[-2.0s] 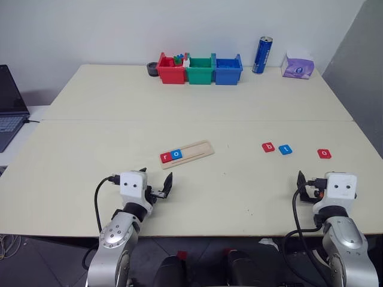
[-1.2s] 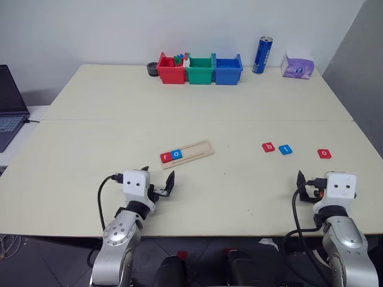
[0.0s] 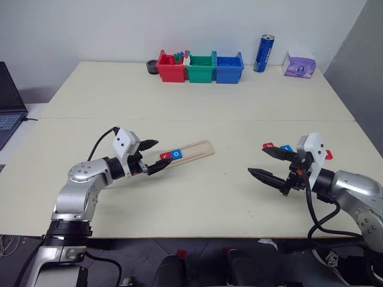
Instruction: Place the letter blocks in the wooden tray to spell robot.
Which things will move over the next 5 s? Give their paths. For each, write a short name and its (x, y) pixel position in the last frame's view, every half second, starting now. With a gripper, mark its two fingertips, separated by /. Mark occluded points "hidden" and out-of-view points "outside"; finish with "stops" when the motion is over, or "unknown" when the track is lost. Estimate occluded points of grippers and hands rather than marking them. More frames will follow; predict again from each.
wooden tray: (187, 154) (187, 154) (186, 154) (188, 158) (199, 172) (204, 194) (199, 193) stops
red letter r block: (166, 157) (166, 157) (165, 157) (167, 160) (176, 171) (180, 190) (175, 190) stops
blue letter o block: (177, 154) (176, 154) (176, 154) (178, 157) (187, 170) (192, 190) (187, 190) stops
left gripper: (159, 142)/(173, 159) (164, 146)/(174, 162) (170, 148)/(178, 165) (173, 151)/(179, 169) (183, 162)/(185, 183) (191, 181)/(188, 204) (186, 181)/(183, 204) (185, 181)/(183, 206) (186, 182)/(183, 208) (193, 161)/(192, 187) (206, 148)/(211, 173)
right gripper: (248, 169)/(262, 149) (242, 167)/(257, 148) (240, 167)/(256, 148) (241, 170)/(256, 150) (245, 185)/(258, 161) (245, 202)/(253, 173) (238, 205)/(245, 172) (236, 203)/(242, 170) (234, 202)/(240, 169) (236, 191)/(246, 161) (250, 163)/(269, 146)

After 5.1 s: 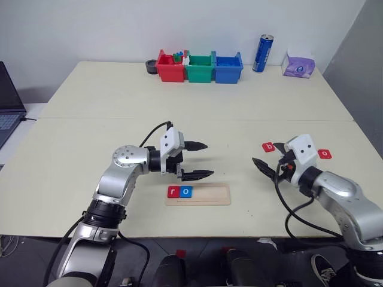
red letter b block: (269, 147) (269, 147) (269, 147) (269, 147) (268, 147) (270, 155) (275, 176) (270, 186) (264, 189) (260, 192) (259, 192)
left gripper: (208, 146)/(214, 172) (209, 147)/(218, 172) (211, 148)/(219, 172) (211, 147)/(220, 173) (212, 147)/(220, 172) (212, 152)/(219, 180) (211, 165)/(214, 196) (210, 167)/(213, 199) (210, 166)/(212, 198) (211, 166)/(212, 197) (215, 169)/(214, 200)
right gripper: (252, 158)/(273, 143) (254, 153)/(280, 143) (254, 150)/(280, 143) (257, 149)/(281, 143) (259, 148)/(277, 144) (264, 157)/(276, 153) (267, 178)/(281, 173) (263, 183)/(278, 175) (258, 178)/(275, 166) (254, 190)/(269, 167) (256, 199)/(265, 175)

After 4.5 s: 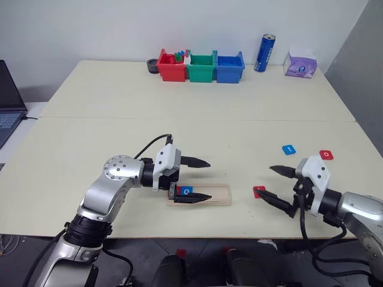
red letter b block: (260, 192) (259, 192) (259, 191) (254, 188) (233, 179) (208, 185) (199, 185) (199, 188) stops
left gripper: (211, 166)/(212, 197) (215, 169)/(214, 200) (219, 172)/(216, 203) (214, 173)/(211, 205) (193, 169)/(191, 200) (179, 176)/(177, 208) (177, 175)/(175, 206) (178, 174)/(176, 205) (179, 173)/(177, 204) stops
right gripper: (254, 190)/(269, 167) (256, 199)/(265, 175) (256, 204)/(260, 181) (251, 195)/(252, 182) (231, 185)/(232, 171) (205, 191)/(207, 178) (196, 191)/(197, 178) (195, 194)/(197, 181) (195, 197)/(197, 183) (197, 201)/(199, 177) (204, 195)/(207, 179)

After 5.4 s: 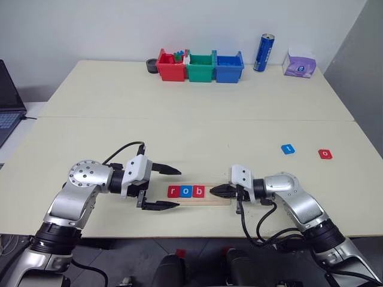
red letter o block: (325, 154) (325, 154) (325, 154) hidden (325, 154) (325, 154) (325, 153) (325, 154) (283, 169) (260, 180) (257, 183)
left gripper: (182, 173)/(180, 204) (182, 174)/(180, 206) (182, 175)/(181, 206) (218, 158)/(223, 187) (244, 149)/(254, 176) (249, 146)/(260, 174) (255, 143)/(267, 172) (256, 144)/(267, 173) (227, 162)/(233, 192) (210, 172)/(212, 203) (213, 169)/(217, 200)
right gripper: (209, 192)/(210, 190) (207, 193)/(208, 191) (207, 191)/(208, 190) (255, 169)/(270, 163) (297, 154)/(320, 149) (303, 153)/(326, 148) (309, 151)/(332, 148) (318, 153)/(332, 152) (276, 169)/(290, 167) (252, 180)/(266, 176) (241, 183)/(262, 172)

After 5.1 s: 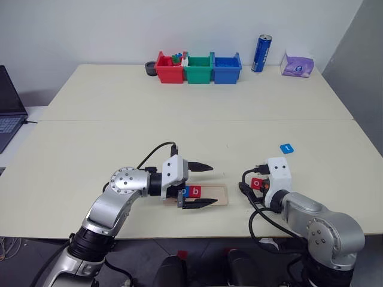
red letter o block: (257, 184) (257, 184) (257, 184) (257, 184) (253, 184) (237, 182) (221, 182) (216, 186) (210, 189) (208, 191) (208, 192)
left gripper: (214, 169)/(218, 200) (215, 169)/(218, 200) (222, 165)/(226, 196) (223, 166)/(226, 198) (220, 167)/(222, 198) (201, 169)/(202, 201) (187, 173)/(186, 204) (188, 174)/(187, 206) (190, 175)/(189, 207) stops
right gripper: (239, 184)/(261, 171) (257, 180)/(272, 160) (252, 194)/(262, 172) (251, 195)/(259, 174) (248, 190)/(254, 176) (234, 189)/(239, 175) (220, 188)/(223, 176) (214, 192)/(217, 179) (209, 195)/(212, 182) (207, 199)/(209, 184) (205, 202)/(208, 179)

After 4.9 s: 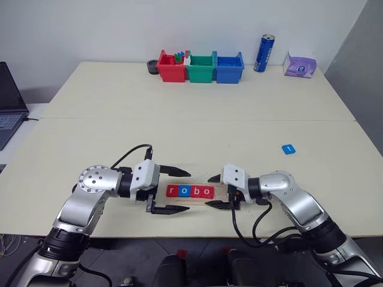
left gripper: (191, 175)/(190, 208) (192, 175)/(191, 207) (192, 174)/(191, 207) (192, 174)/(191, 207) (192, 173)/(191, 206) (192, 174)/(191, 206) (193, 175)/(192, 207) (211, 157)/(215, 188) (239, 141)/(248, 170) (241, 141)/(251, 169) (239, 143)/(247, 171)
right gripper: (205, 203)/(208, 181) (206, 200)/(211, 174) (207, 199)/(209, 183) (207, 200)/(208, 194) (204, 202)/(205, 200) (205, 198)/(206, 196) (213, 191)/(214, 188) (247, 167)/(262, 154) (274, 149)/(294, 138) (278, 147)/(298, 139) (280, 151)/(294, 146)

